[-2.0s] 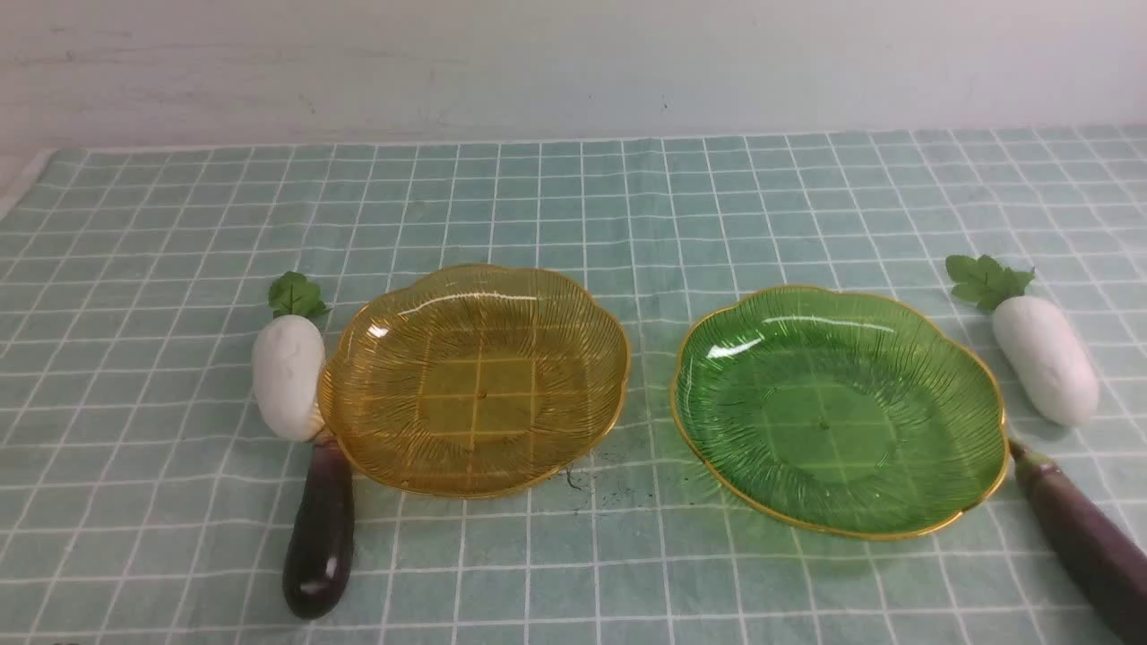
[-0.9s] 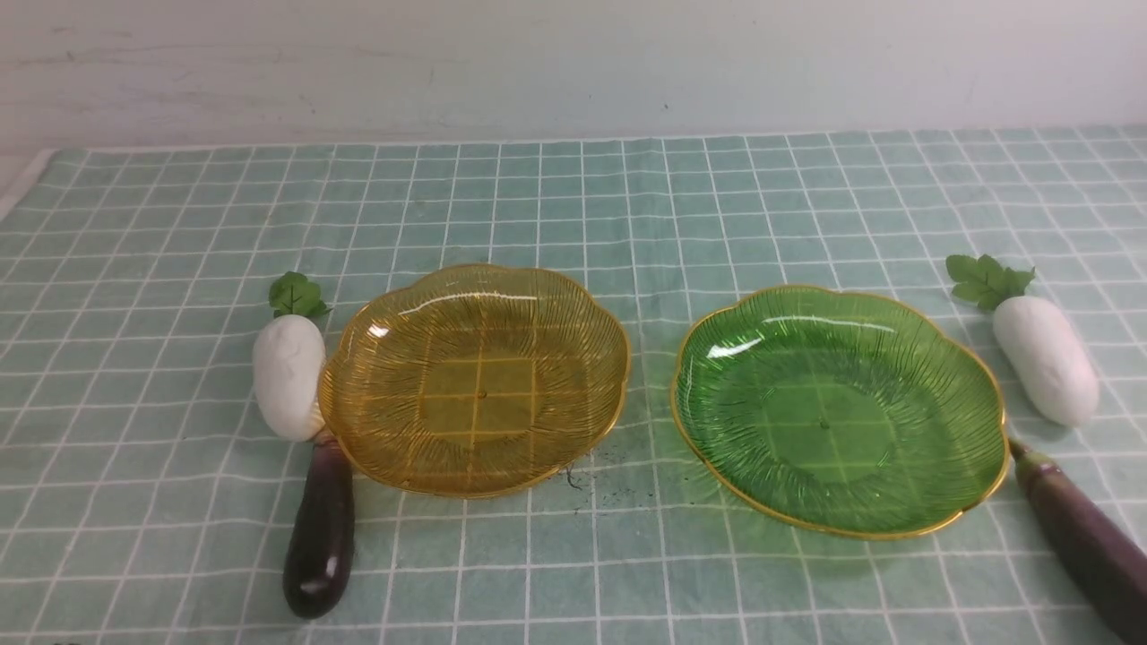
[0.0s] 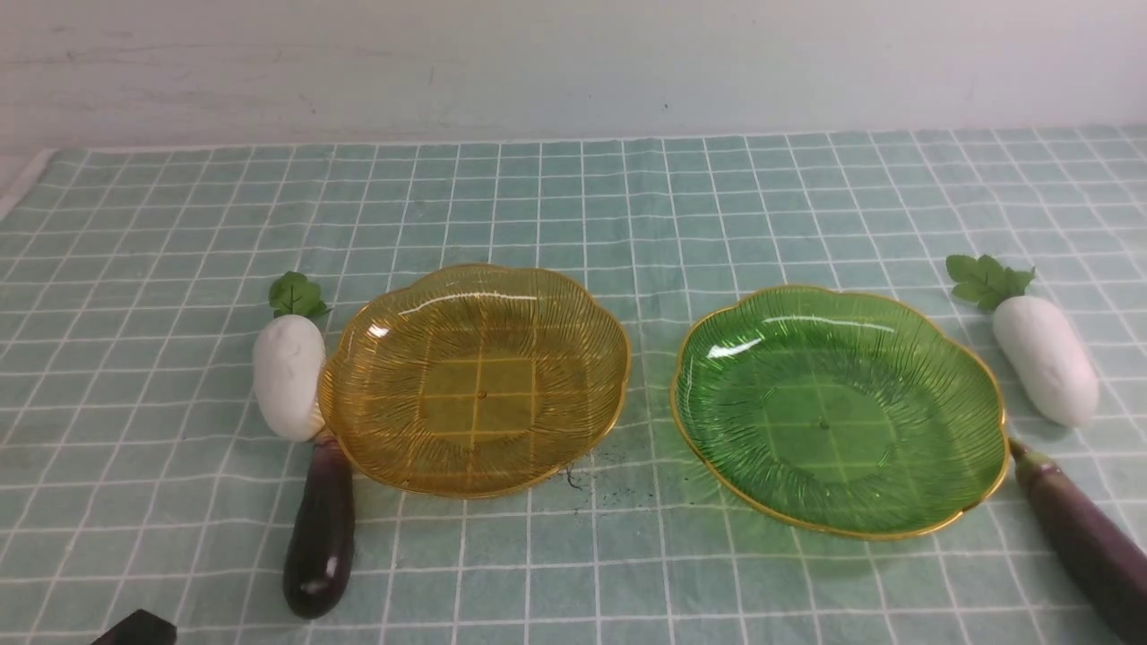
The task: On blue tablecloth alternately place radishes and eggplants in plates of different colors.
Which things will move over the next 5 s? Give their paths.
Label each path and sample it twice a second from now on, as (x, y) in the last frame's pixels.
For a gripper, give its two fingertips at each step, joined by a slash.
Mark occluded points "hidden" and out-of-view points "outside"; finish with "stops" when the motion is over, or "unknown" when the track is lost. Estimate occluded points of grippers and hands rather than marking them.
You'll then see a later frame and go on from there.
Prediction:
purple eggplant: (1091, 541) (1091, 541) (1091, 541) (1091, 541) (1091, 541) (1121, 436) (1078, 377) (975, 397) (892, 412) stops
white radish with green leaves: (1036, 346) (1036, 346) (1036, 346) (1036, 346) (1036, 346) (1036, 346) (1036, 346) (1036, 346) (1036, 346) (1042, 344) (1060, 308)
robot's left gripper: (156, 629)/(156, 629) (102, 558)/(102, 558) (251, 575)/(251, 575) outside outside outside stops
robot's right gripper: outside outside outside outside (1088, 599)/outside outside (981, 387)/(1043, 387) (886, 441)/(953, 430) (962, 309)/(1056, 300) (1036, 334)/(1121, 339) (1026, 370)/(1094, 377)

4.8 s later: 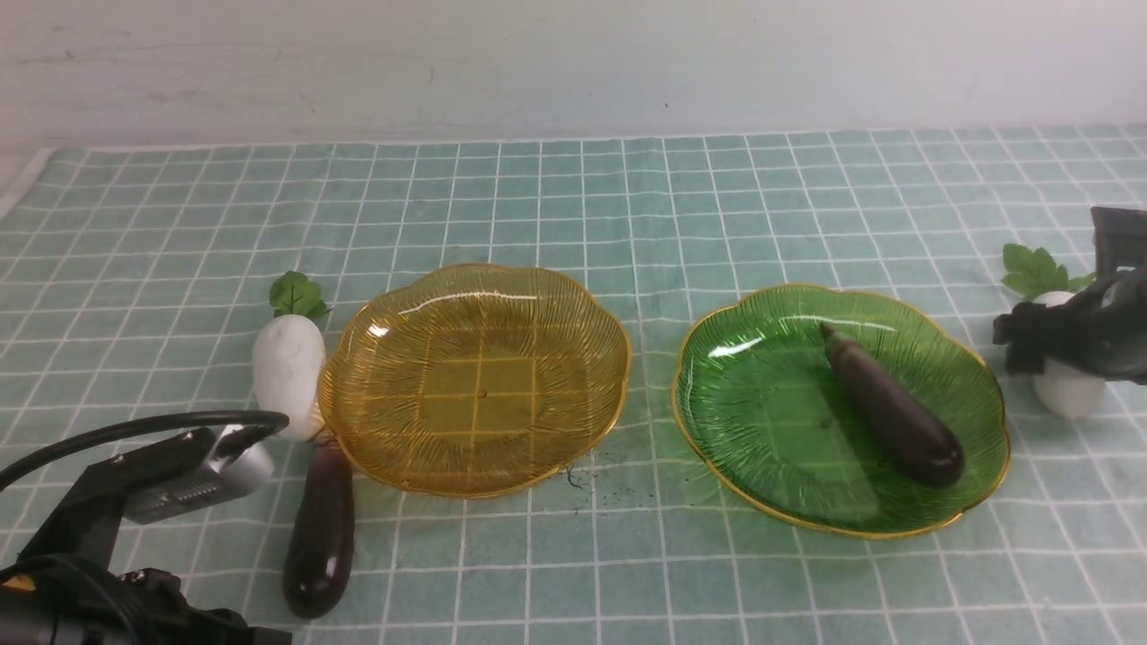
white radish with green leaves: (1059, 339) (1061, 262) (747, 300) (540, 345) (501, 374) (486, 369) (487, 369) (487, 369) (499, 364) stops
purple eggplant: (321, 530) (321, 530) (321, 530) (321, 530) (321, 530) (321, 530) (321, 530) (321, 530) (338, 510) (297, 522) (344, 474)
robot's left gripper: outside outside outside outside outside outside (190, 528)/(231, 519) (269, 548)/(323, 531) (337, 577)/(384, 560) (292, 621)/(341, 613) (244, 559)/(302, 551)
robot's right gripper: (1018, 369)/(1098, 375) (1023, 294)/(1089, 311) (709, 242)/(756, 249) (494, 374)/(543, 361) (487, 360)/(547, 346) (582, 330)/(622, 324) (816, 271)/(816, 271) (1071, 399)/(1071, 399) outside outside outside

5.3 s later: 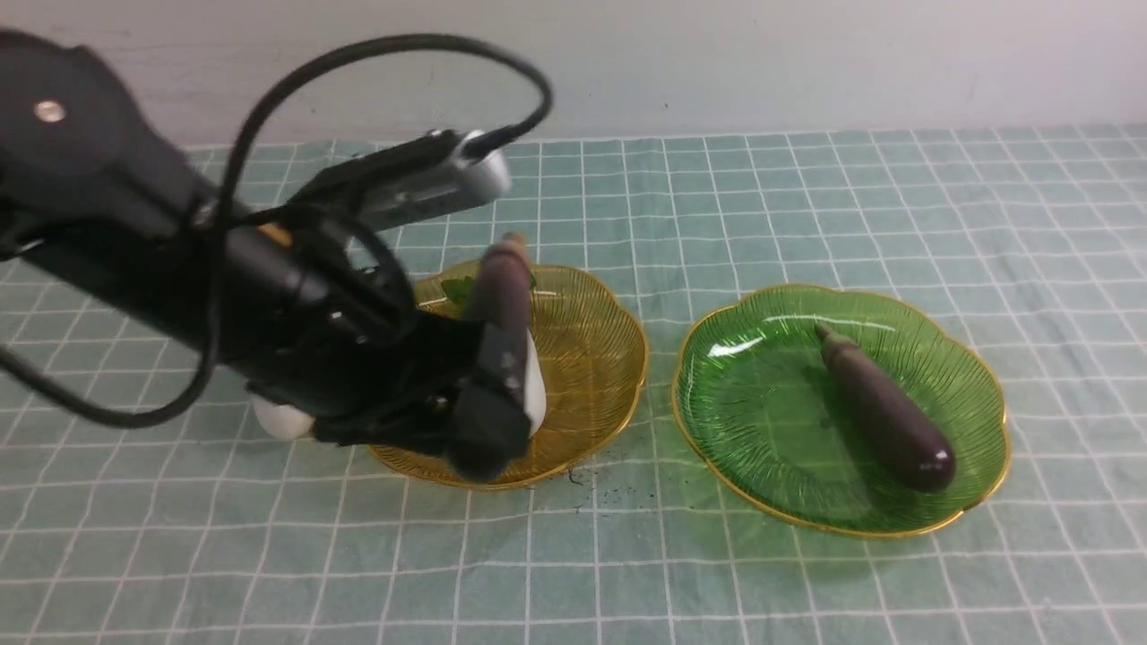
purple eggplant: (891, 410) (891, 410) (897, 410) (922, 407) stops
purple eggplant: (495, 362) (726, 375) (831, 409) (826, 424) (764, 421) (758, 417) (760, 418) (771, 421) (780, 422) (764, 420) (767, 421)
robot's left gripper: (432, 447)/(488, 445) (739, 432)/(795, 439) (794, 460)/(858, 467) (784, 369)/(849, 375) (632, 174)/(632, 174) (362, 336)/(362, 336) (216, 390)/(216, 390) (233, 343)/(249, 343) (248, 348)/(291, 346) (267, 380)/(294, 378) (217, 329)/(217, 329)

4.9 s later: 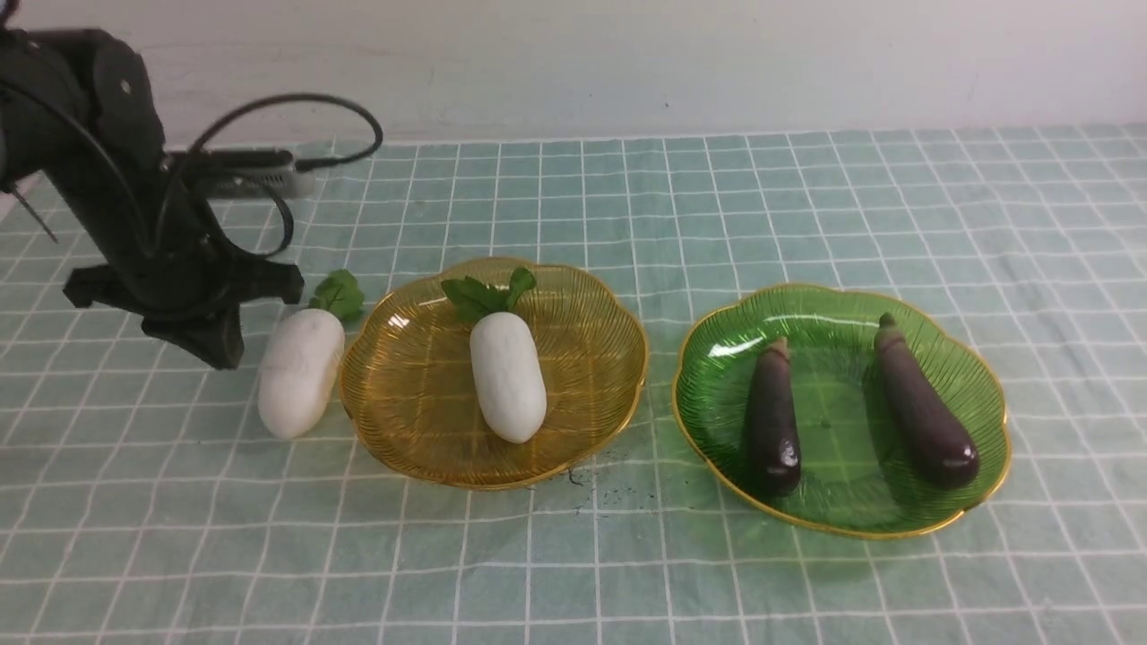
white radish with green leaves: (505, 364) (505, 364) (505, 364) (505, 362) (505, 359) (442, 338) (391, 348) (384, 349) (380, 349) (383, 354) (411, 372)
white radish with green leaves: (306, 364) (310, 362) (309, 362) (314, 358) (324, 352) (315, 339) (289, 349) (298, 278) (425, 277) (497, 335) (538, 363)
amber translucent plate: (495, 374) (495, 374) (495, 374) (495, 372) (496, 369) (473, 325) (439, 317) (433, 327) (430, 333) (439, 340) (472, 361)
robot's left gripper: (235, 363)/(235, 363) (199, 275)/(199, 275) (243, 324)/(254, 324) (278, 352)/(322, 347) (291, 354)/(334, 348) (284, 385)/(350, 376) (280, 402)/(335, 396) (238, 355)/(297, 354) (420, 330)/(474, 324) (487, 383)/(538, 387) (519, 431)/(571, 427)

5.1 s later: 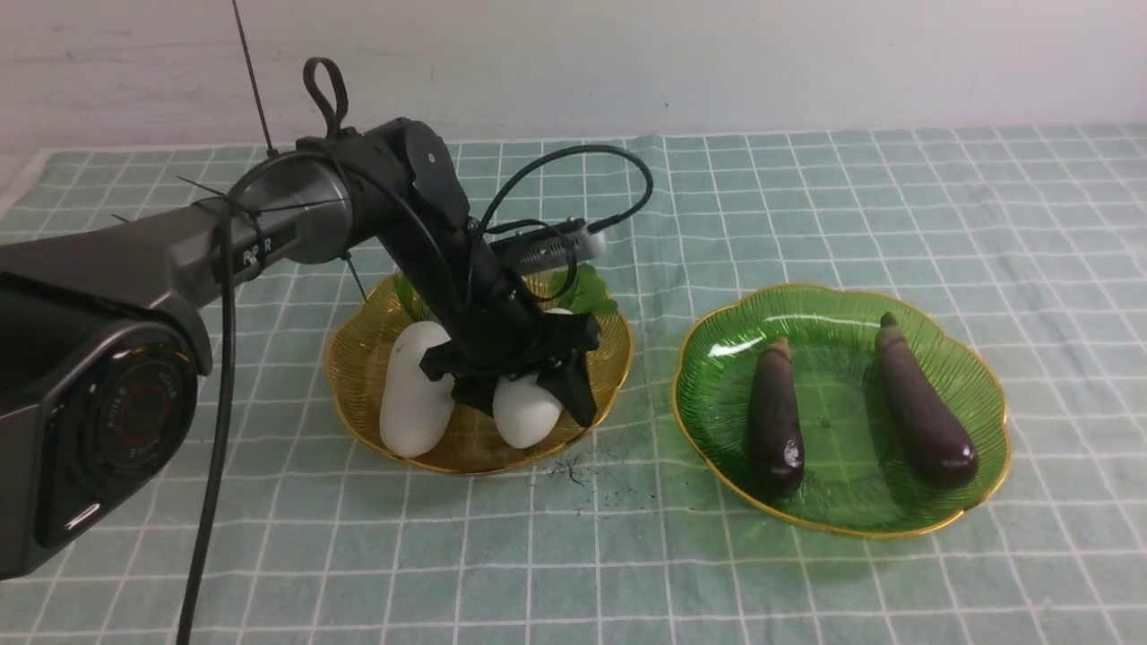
white radish with green leaves: (547, 367) (535, 369) (523, 371) (521, 373) (533, 375) (543, 376) stops
robot's left gripper: (533, 431)/(584, 424) (551, 437)/(609, 430) (533, 389)/(607, 381) (504, 245)/(565, 239) (475, 180)/(477, 180) (476, 181)/(476, 181) (477, 205)/(477, 205) (395, 91)/(395, 91) (100, 22)/(100, 22) (63, 521)/(63, 521) (162, 565)/(162, 565)

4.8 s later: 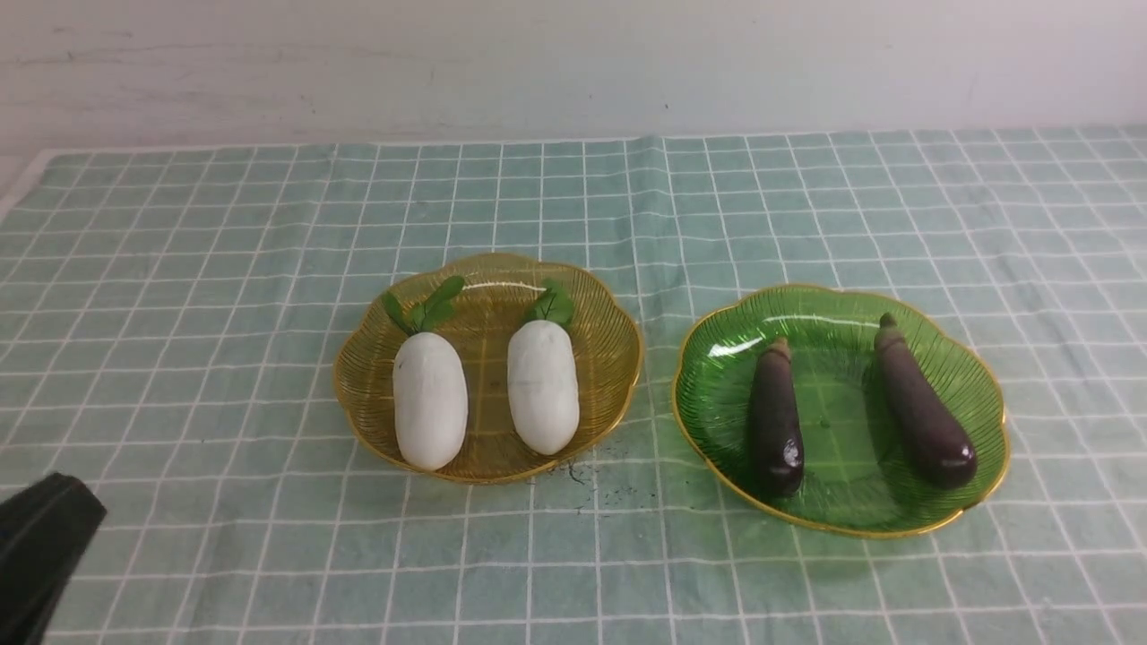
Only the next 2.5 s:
robot's left gripper: (73, 481)/(73, 481) (181, 629)/(181, 629) outside stops

